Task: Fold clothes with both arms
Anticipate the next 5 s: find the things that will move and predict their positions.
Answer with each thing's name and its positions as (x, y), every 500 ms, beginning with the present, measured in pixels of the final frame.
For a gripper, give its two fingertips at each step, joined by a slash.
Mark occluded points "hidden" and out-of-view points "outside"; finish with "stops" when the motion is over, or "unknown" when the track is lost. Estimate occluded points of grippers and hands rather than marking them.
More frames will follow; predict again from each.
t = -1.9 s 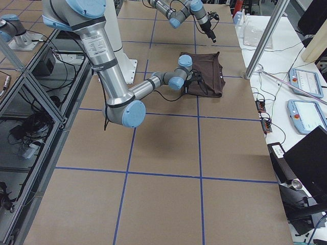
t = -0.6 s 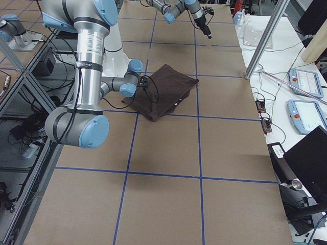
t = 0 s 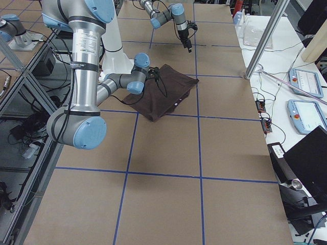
dark brown shirt: (161, 92) (161, 92) (161, 92) (161, 92) (161, 92) (164, 90) (176, 83) (187, 77) (192, 74) stops
robot's left gripper: (186, 48)/(190, 52) (165, 62)/(169, 66) (163, 64)/(167, 68) (163, 65)/(166, 68) (164, 66)/(166, 67) (168, 65)/(168, 65) (189, 57)/(189, 57) (211, 57)/(211, 57) (218, 58)/(218, 59) (215, 53)/(218, 58) (203, 43)/(206, 48)
robot's right gripper: (142, 80)/(142, 90) (157, 72)/(158, 85) (159, 71)/(159, 84) (160, 71)/(160, 84) (160, 71)/(160, 84) (160, 71)/(160, 84) (160, 71)/(160, 84) (161, 73)/(161, 86) (162, 73)/(162, 86) (165, 75)/(165, 87) (169, 73)/(169, 83)

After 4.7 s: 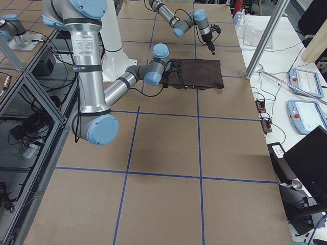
robot's left gripper: (211, 50)/(214, 55) (198, 40)/(200, 45) (192, 37)/(193, 41) (192, 37)/(193, 41) (192, 37)/(193, 42) (191, 39)/(192, 43) stops
robot's right gripper: (167, 74)/(167, 86) (170, 71)/(169, 80) (167, 73)/(167, 80) (164, 76)/(164, 83) (163, 79)/(164, 85) (164, 81)/(164, 86) (164, 85)/(165, 91) (170, 77)/(172, 84) (175, 75)/(176, 81) (173, 77)/(174, 84) (170, 79)/(172, 85)

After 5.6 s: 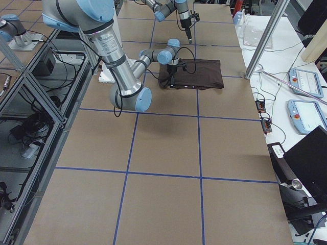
robot's left gripper: (189, 40)/(191, 44) (190, 40)/(191, 44) (190, 40)/(191, 44) (186, 43)/(188, 46) (170, 53)/(174, 56) (163, 56)/(168, 60) (162, 57)/(167, 61) (162, 58)/(166, 62) (164, 60)/(165, 61) (164, 59)/(164, 59) (163, 58)/(163, 58)
robot's right gripper: (170, 81)/(171, 88) (172, 85)/(173, 91) (172, 92)/(172, 99) (176, 81)/(177, 89) (176, 71)/(177, 79) (176, 69)/(176, 78) (176, 69)/(176, 78) (176, 69)/(176, 78) (176, 69)/(176, 78) (175, 68)/(174, 77) (167, 68)/(162, 77)

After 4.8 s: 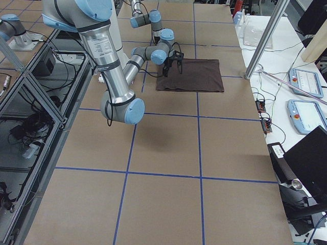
dark brown shirt: (190, 75) (190, 75) (190, 75) (190, 75) (189, 75) (189, 75) (189, 75) (189, 75) (186, 74) (180, 73) (181, 72)
robot's left gripper: (163, 58)/(163, 58) (163, 58)/(163, 58) (163, 58)/(163, 58) (163, 58)/(163, 58) (163, 58)/(163, 58) (163, 58)/(163, 58) (163, 58)/(164, 58) (163, 58)/(164, 58) (163, 56)/(163, 56) (154, 53)/(154, 53) (154, 51)/(154, 51)
robot's right gripper: (170, 67)/(167, 77) (162, 72)/(155, 80) (161, 75)/(154, 82) (164, 75)/(156, 81) (164, 78)/(156, 83) (164, 79)/(156, 84) (163, 78)/(157, 82) (161, 79)/(161, 79) (160, 76)/(160, 77) (153, 75)/(153, 75) (156, 72)/(156, 72)

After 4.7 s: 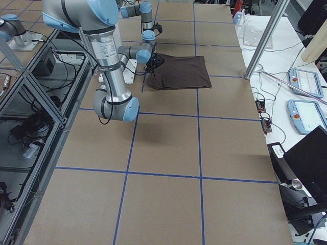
dark brown shirt: (178, 72) (182, 72) (186, 71) (190, 70) stops
robot's left gripper: (151, 53)/(152, 53) (159, 48)/(159, 48) (176, 46)/(176, 46) (185, 48)/(185, 48) (203, 50)/(205, 52) (212, 43)/(216, 47) (205, 37)/(209, 40) (205, 34)/(208, 37) stops
robot's right gripper: (152, 74)/(152, 74) (162, 69)/(162, 70) (180, 65)/(180, 65) (192, 68)/(192, 68) (207, 71)/(205, 72) (215, 68)/(211, 75) (203, 62)/(200, 69) (193, 66)/(192, 72) (193, 71)/(194, 77) (197, 76)/(198, 81) (200, 79)/(201, 84)

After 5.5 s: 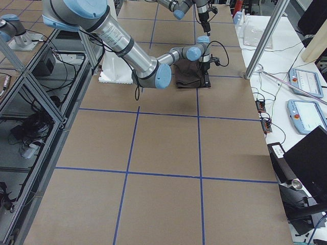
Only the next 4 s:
robot's left gripper: (205, 33)/(209, 36) (205, 33)/(208, 36) (207, 23)/(209, 27) (205, 1)/(203, 7) outside outside outside outside outside
robot's right gripper: (204, 81)/(206, 86) (209, 82)/(212, 88) (216, 87)/(220, 95) (218, 120)/(224, 133) (204, 152)/(209, 170) (195, 156)/(199, 174) (190, 154)/(194, 172) (178, 159)/(180, 178) (182, 156)/(182, 174)

